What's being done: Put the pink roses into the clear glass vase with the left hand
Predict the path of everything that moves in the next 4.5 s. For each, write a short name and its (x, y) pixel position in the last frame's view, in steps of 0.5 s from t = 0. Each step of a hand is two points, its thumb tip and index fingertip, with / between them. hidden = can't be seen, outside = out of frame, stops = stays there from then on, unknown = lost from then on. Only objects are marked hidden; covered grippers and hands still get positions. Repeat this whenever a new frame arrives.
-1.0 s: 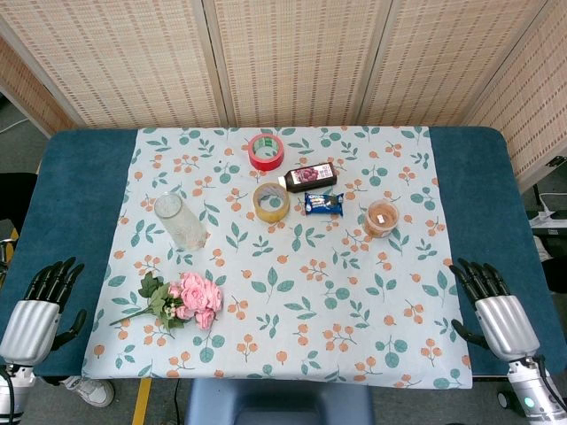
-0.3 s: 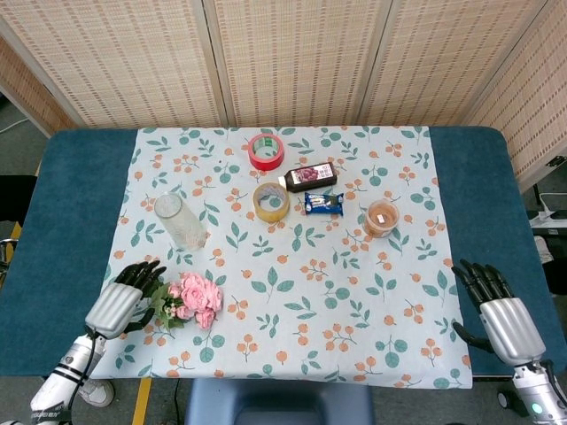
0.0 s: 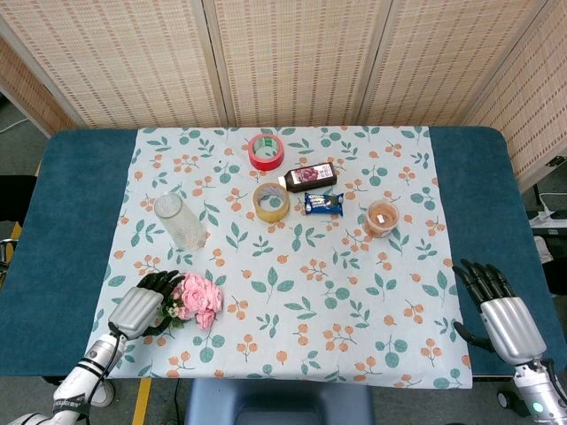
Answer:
pink rose bouquet: (180, 301) (181, 303) (178, 304) (143, 257) (82, 168) (117, 150) (147, 160) (169, 182) (167, 202) (160, 210)
left robot hand: (169, 319)/(184, 276) (179, 321)/(197, 282) (175, 320)/(186, 290) (146, 284)/(149, 247) (102, 201)/(104, 178) (135, 181)/(134, 162) (158, 190)/(159, 169) (173, 213)/(176, 186) (168, 228)/(171, 192) (164, 237)/(158, 199)

